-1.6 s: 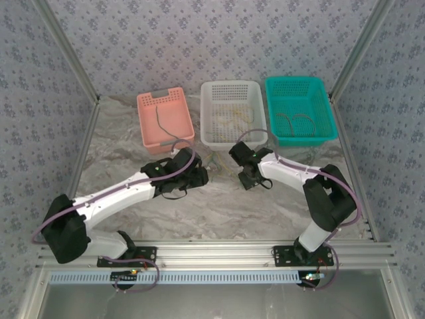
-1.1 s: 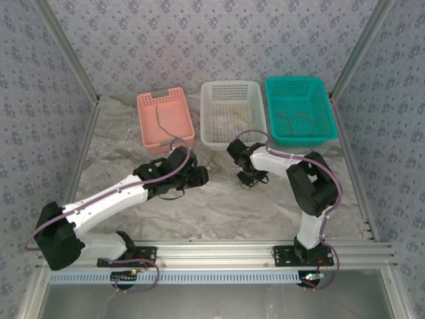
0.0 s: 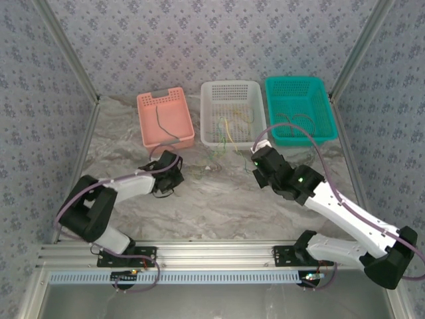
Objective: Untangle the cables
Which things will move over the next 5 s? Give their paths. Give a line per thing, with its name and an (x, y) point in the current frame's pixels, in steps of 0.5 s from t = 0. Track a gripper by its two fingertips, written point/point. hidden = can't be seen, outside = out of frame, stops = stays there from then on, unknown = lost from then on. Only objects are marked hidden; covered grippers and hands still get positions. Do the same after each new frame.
twisted yellow-green cable: (228, 143) (227, 138) (225, 136) (223, 139) (224, 137) (227, 133) (225, 135) (225, 136) (225, 137) (223, 133) (227, 129)
twisted yellow-green cable: (216, 148) (218, 145) (218, 143) (217, 144) (217, 144) (220, 142) (220, 146) (222, 153) (224, 160) (222, 161) (216, 168)
robot's left gripper: (176, 180)/(176, 180) (182, 154)/(190, 148) (199, 171)/(210, 172) (200, 148)/(216, 154) (209, 147)/(209, 147) (202, 142)/(209, 147) (204, 135)/(213, 147) (213, 139)/(220, 151) (221, 144)/(222, 145) (218, 143)/(218, 143) (210, 146)/(210, 146)
robot's right gripper: (265, 165)/(265, 165) (262, 166)/(262, 166) (251, 158)/(252, 157) (242, 167)/(242, 167) (240, 168)/(240, 167) (243, 160)/(243, 160) (237, 166)/(238, 166) (232, 173)/(232, 173) (237, 170)/(238, 170) (248, 164)/(248, 164) (265, 154)/(265, 153)

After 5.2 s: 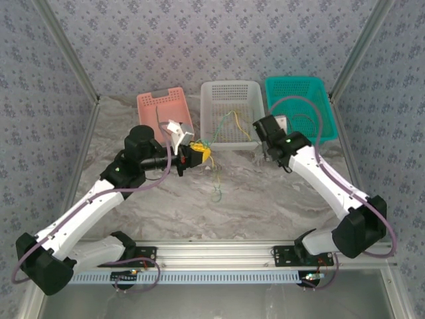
twisted yellow-green cable: (232, 128) (225, 128) (217, 129) (226, 135) (231, 130) (232, 130) (232, 144) (240, 141) (247, 130) (249, 123) (243, 123)
twisted yellow-green cable: (212, 169) (177, 169) (141, 168) (160, 174) (184, 184) (192, 187) stops
robot's left gripper: (209, 151)/(209, 151) (177, 146)/(177, 146) (125, 137)/(125, 137) (174, 143)/(174, 143) (161, 138)/(178, 138) (173, 119)/(191, 126) (214, 131)/(225, 148) (227, 146)/(227, 147) (229, 144)/(230, 144) (231, 138)/(232, 139) (221, 136)/(221, 136)
robot's right gripper: (281, 145)/(282, 145) (307, 133)/(308, 133) (316, 135)/(316, 135) (303, 128)/(304, 128) (305, 127)/(306, 127) (303, 126)/(303, 126) (284, 130)/(284, 130) (292, 123)/(293, 123) (296, 96)/(296, 96) (295, 93)/(294, 94) (283, 120)/(286, 131)

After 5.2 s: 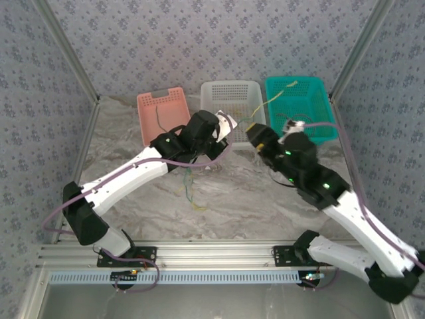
twisted yellow-green cable: (242, 124) (243, 120) (242, 120) (243, 122) (243, 124) (244, 126) (242, 125) (238, 122) (234, 120) (238, 126) (238, 128)
robot's left gripper: (222, 136)/(222, 137) (224, 136)/(224, 136) (225, 135)/(225, 136) (227, 140)/(228, 140) (228, 139)/(228, 139) (228, 139)/(229, 139) (239, 138)/(239, 139) (245, 127)/(246, 127) (231, 132)/(232, 132) (235, 137)/(236, 137) (237, 137)/(238, 137)
robot's right gripper: (250, 128)/(257, 140) (240, 126)/(244, 134) (238, 120)/(241, 126) (243, 117)/(245, 122) (240, 120)/(241, 124) (244, 125)/(244, 125) (252, 113)/(252, 113) (255, 90)/(255, 90) (271, 74)/(276, 81) (249, 120)/(257, 128) (241, 119)/(244, 123)

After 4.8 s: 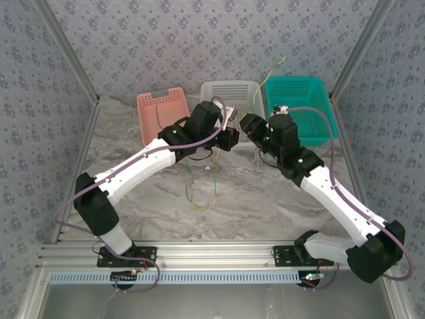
twisted yellow-green cable: (240, 127) (236, 130) (234, 123) (253, 98) (252, 79) (241, 87) (236, 102) (234, 115) stops
robot's left gripper: (237, 136)/(238, 136) (239, 139)/(239, 139) (241, 135)/(241, 135) (202, 132)/(219, 138) (186, 144)/(196, 144) (212, 150)/(217, 150) (212, 146)/(217, 146) (215, 141)/(219, 141) (213, 136)/(218, 135) (205, 135)/(212, 134) (180, 158)/(192, 155)
robot's right gripper: (244, 119)/(250, 125) (243, 117)/(244, 117) (254, 115)/(254, 116) (268, 100)/(268, 100) (263, 72)/(264, 72) (252, 85)/(252, 85) (249, 106)/(249, 106) (249, 124)/(249, 124) (245, 123)/(253, 122) (248, 109)/(258, 108) (247, 123)/(259, 122)

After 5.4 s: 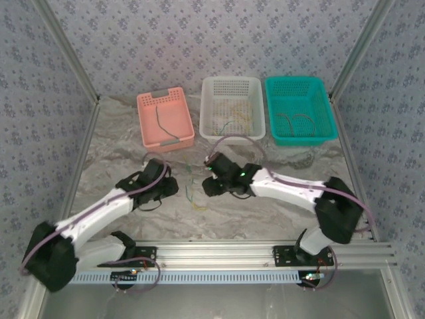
twisted yellow-green cable: (192, 187) (192, 187) (192, 187) (196, 175) (200, 159) (199, 159) (210, 151) (220, 139) (213, 131) (208, 131) (207, 134)
robot's left gripper: (165, 189)/(174, 186) (155, 190)/(162, 186) (158, 191)/(165, 188) (169, 186)/(178, 182) (182, 172)/(189, 164) (191, 169)/(195, 165) (191, 169)/(191, 169) (188, 173)/(189, 173) (182, 140)/(187, 136) (197, 129)/(200, 128) (206, 134)/(210, 135)
robot's right gripper: (208, 186)/(218, 181) (184, 188)/(192, 187) (193, 194)/(197, 193) (198, 180)/(198, 180) (201, 170)/(201, 170) (199, 171)/(199, 171) (209, 161)/(210, 161) (224, 147)/(225, 147) (217, 139)/(217, 139) (211, 145)/(212, 144) (207, 143)/(207, 143)

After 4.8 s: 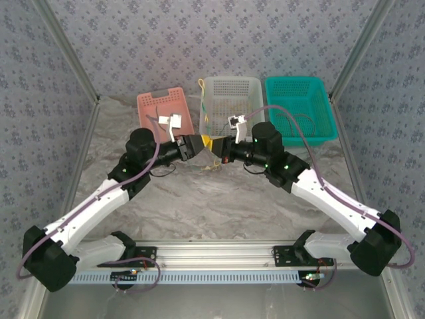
twisted yellow-green cable: (207, 133) (205, 135) (207, 138) (204, 140) (205, 142) stops
robot's left gripper: (205, 138)/(208, 138) (208, 135)/(211, 135) (211, 135)/(211, 135) (207, 141)/(207, 141) (209, 141)/(209, 141) (209, 141)/(209, 141) (208, 142)/(208, 142) (207, 143)/(207, 143) (211, 144)/(211, 144) stops
robot's right gripper: (209, 142)/(209, 142) (206, 144)/(207, 143) (206, 146)/(206, 146) (224, 141)/(229, 140) (207, 125)/(211, 126) (205, 124)/(208, 124) (215, 123)/(215, 123) (232, 120)/(233, 120) (212, 126)/(216, 124) (210, 129)/(214, 128) (217, 128)/(222, 128)

